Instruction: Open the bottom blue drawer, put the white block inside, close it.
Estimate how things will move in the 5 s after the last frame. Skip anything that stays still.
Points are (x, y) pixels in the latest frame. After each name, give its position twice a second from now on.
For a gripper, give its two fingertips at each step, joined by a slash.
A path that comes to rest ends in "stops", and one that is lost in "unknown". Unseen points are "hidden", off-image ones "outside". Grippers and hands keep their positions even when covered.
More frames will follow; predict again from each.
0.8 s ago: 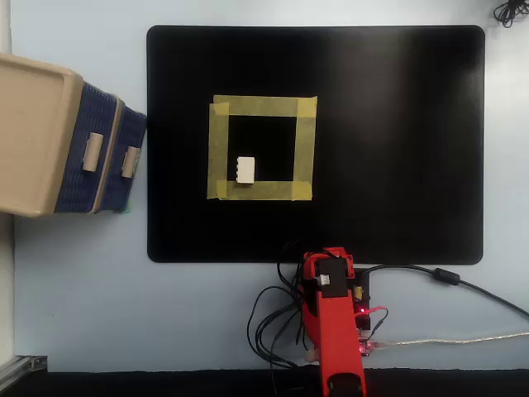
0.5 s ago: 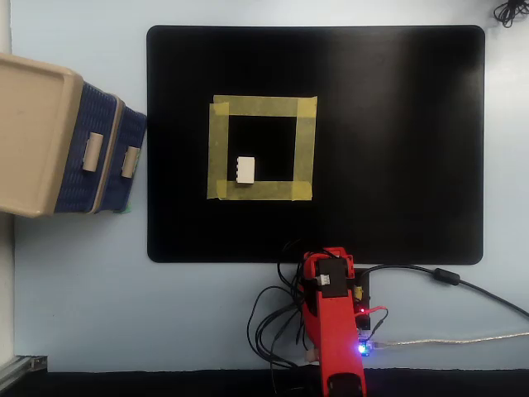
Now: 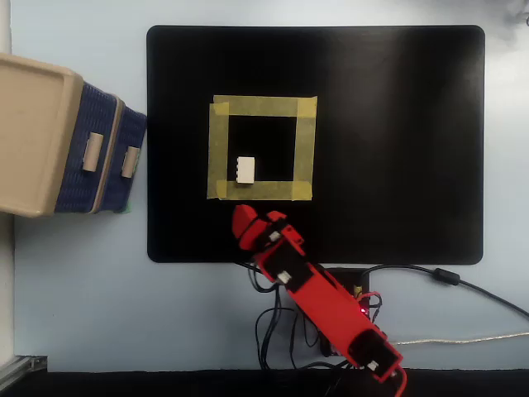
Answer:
blue drawer with beige handle: (92, 154) (92, 154) (95, 155) (99, 155) (137, 163) (146, 165) stops
white block: (246, 170) (246, 170) (246, 170) (246, 170) (246, 170) (246, 170) (246, 170) (247, 170) (239, 148) (160, 157) (154, 168)
red robot gripper: (237, 207)/(243, 206) (152, 187)/(157, 183) (142, 174)/(147, 170) (133, 161)/(137, 156) (169, 165)/(174, 160) (214, 172)/(234, 174) (232, 173)/(257, 173) (237, 172)/(257, 169) (227, 152)/(250, 152) (147, 158)/(171, 164) (131, 170)/(162, 178)

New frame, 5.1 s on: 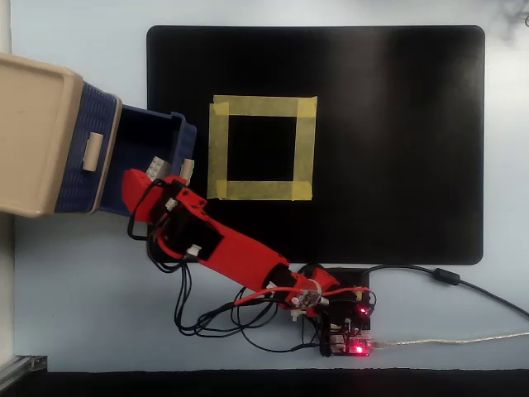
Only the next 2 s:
blue drawer with beige handle: (146, 165) (146, 165) (107, 157) (92, 154) (92, 154)
red robot gripper: (132, 172)/(164, 180) (184, 170)/(206, 162) (163, 166)/(174, 163) (254, 217)/(261, 216) (320, 260)/(327, 259)

